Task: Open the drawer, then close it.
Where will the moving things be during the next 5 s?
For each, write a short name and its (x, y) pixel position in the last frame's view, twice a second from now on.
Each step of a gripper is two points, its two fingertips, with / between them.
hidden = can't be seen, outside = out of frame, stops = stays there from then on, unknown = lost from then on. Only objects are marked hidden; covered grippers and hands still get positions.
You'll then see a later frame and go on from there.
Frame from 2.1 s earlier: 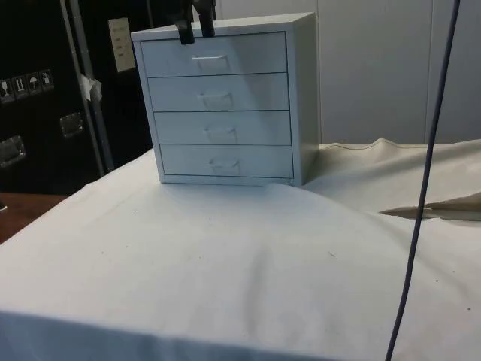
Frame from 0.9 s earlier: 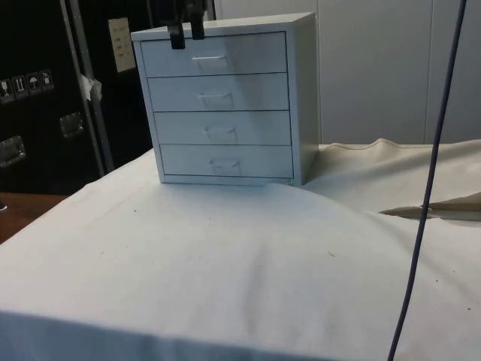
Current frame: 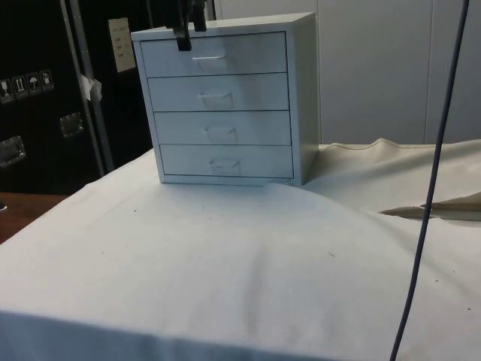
white metal drawer: (216, 55) (216, 55) (216, 55) (216, 55) (216, 55) (216, 55) (216, 55) (216, 55) (211, 54) (206, 54) (200, 56)
black robot gripper: (185, 50)/(201, 31) (188, 61)/(202, 37) (186, 75)/(201, 47) (189, 83)/(203, 52) (193, 83)/(206, 52) (196, 83)/(207, 56) (198, 84)/(208, 59) (201, 84)/(209, 63) (199, 74)/(203, 64) (191, 70)/(194, 64) (182, 75)/(184, 69)

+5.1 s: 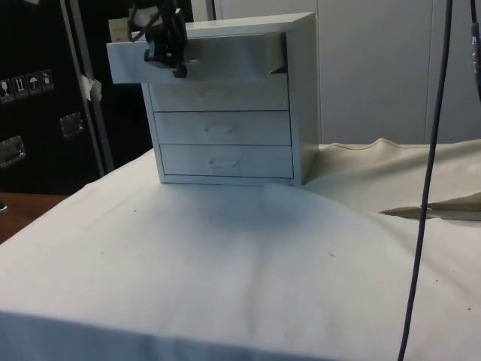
white metal drawer: (199, 57) (195, 59) (194, 60) (195, 65) (199, 74) (201, 80) stops
black robot gripper: (180, 76)/(182, 70) (171, 79)/(174, 73) (169, 80)/(171, 74) (165, 86)/(172, 69) (158, 96)/(172, 61) (153, 107)/(169, 63) (150, 121)/(168, 77) (152, 129)/(166, 97) (163, 117)/(166, 109) (172, 110)/(174, 105) (175, 105)/(178, 101)

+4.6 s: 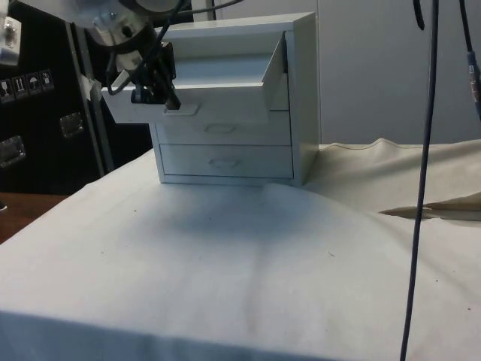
white metal drawer: (202, 80) (202, 80) (203, 79) (203, 75) (204, 69) (206, 64) (209, 60) (212, 57) (213, 56) stops
black robot gripper: (174, 108)/(176, 104) (176, 105)/(178, 100) (179, 99)/(181, 94) (182, 91)/(184, 86) (187, 79)/(189, 73) (193, 68)/(194, 63) (197, 59)/(200, 54) (203, 55)/(205, 50) (204, 57)/(207, 53) (206, 60)/(208, 55) (202, 66)/(204, 61)

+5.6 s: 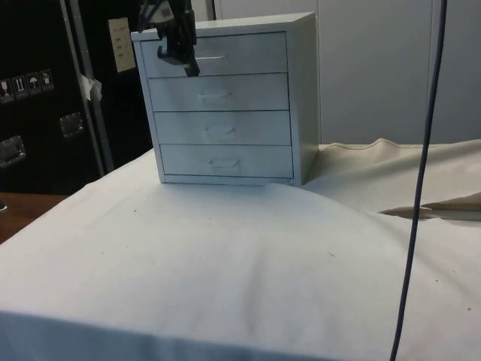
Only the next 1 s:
black robot gripper: (193, 75)/(195, 71) (188, 80)/(190, 75) (183, 87)/(194, 68)

